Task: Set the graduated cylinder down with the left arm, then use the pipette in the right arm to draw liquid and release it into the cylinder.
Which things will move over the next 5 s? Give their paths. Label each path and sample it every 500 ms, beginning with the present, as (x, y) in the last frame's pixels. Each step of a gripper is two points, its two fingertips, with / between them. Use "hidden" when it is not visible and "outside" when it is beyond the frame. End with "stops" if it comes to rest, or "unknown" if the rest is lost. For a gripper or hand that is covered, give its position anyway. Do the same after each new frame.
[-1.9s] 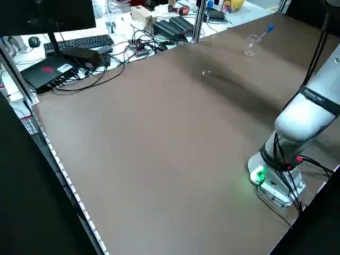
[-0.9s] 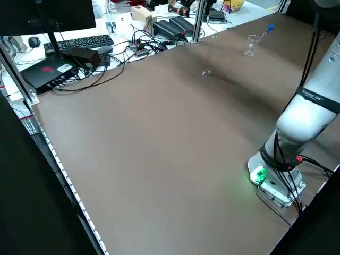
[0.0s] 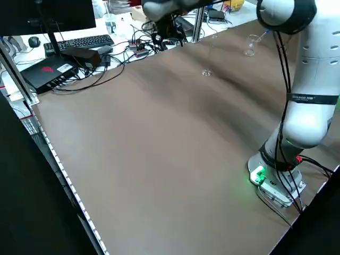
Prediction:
left gripper: (161, 48)/(184, 44) (170, 50)/(192, 49) (180, 52)/(199, 55) (188, 53)/(205, 58) (194, 52)/(211, 58) (201, 51)/(217, 58) (205, 52)/(217, 57) (208, 53)/(215, 56) (210, 52)/(216, 55) (218, 50)/(223, 52) (231, 46)/(236, 48)
right gripper: outside outside outside (270, 24)/(279, 26) (269, 24)/(278, 27) (268, 25)/(277, 28) (268, 25)/(275, 28) (268, 25)/(274, 28) stops

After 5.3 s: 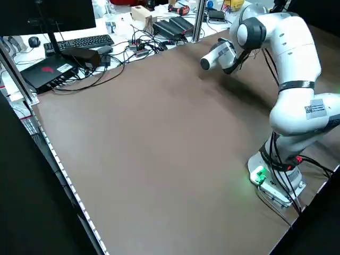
glass pipette with blue bulb: hidden hidden hidden hidden hidden (260, 36) (260, 36) (262, 33) (264, 31) (265, 29) (266, 25)
left gripper: (238, 44)/(243, 46) (234, 44)/(244, 48) (230, 44)/(244, 50) (216, 39)/(233, 43) (200, 33)/(221, 36) (191, 31)/(213, 30) (189, 32)/(210, 27) (190, 26)/(209, 22) (191, 19)/(208, 17) (191, 16)/(208, 15) (192, 15)/(208, 14)
right gripper: (268, 24)/(272, 27) (268, 24)/(272, 27) (268, 24)/(272, 27) (268, 24)/(272, 26) (267, 24)/(272, 26) (267, 23)/(271, 26) (268, 23)/(272, 25) (269, 21)/(273, 23) (271, 18)/(275, 20) (272, 15)/(276, 17) (274, 11)/(278, 13)

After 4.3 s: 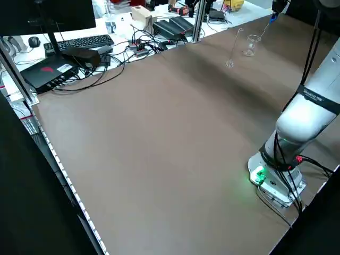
glass pipette with blue bulb: (265, 30) (265, 26) (266, 23) (267, 19) (266, 18) (265, 16) (265, 13) (264, 10) (264, 9) (260, 7) (258, 8)
right gripper: (271, 17)/(276, 19) (273, 13)/(277, 15) (274, 9)/(279, 11) (276, 5)/(280, 7) (276, 2)/(280, 4) (276, 0)/(280, 2) outside outside outside outside outside

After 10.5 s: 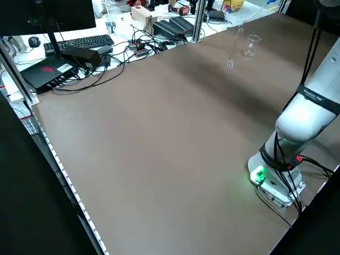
glass pipette with blue bulb: (258, 12) (261, 10) (264, 9) (266, 15) (267, 22) (266, 27) (265, 30) (263, 34) (261, 36) stops
right gripper: outside outside outside outside (277, 8)/(282, 11) (275, 13)/(279, 15) (272, 18)/(277, 20) (270, 22)/(275, 25) (268, 25)/(273, 27) (267, 27)/(272, 29) (268, 21)/(274, 21)

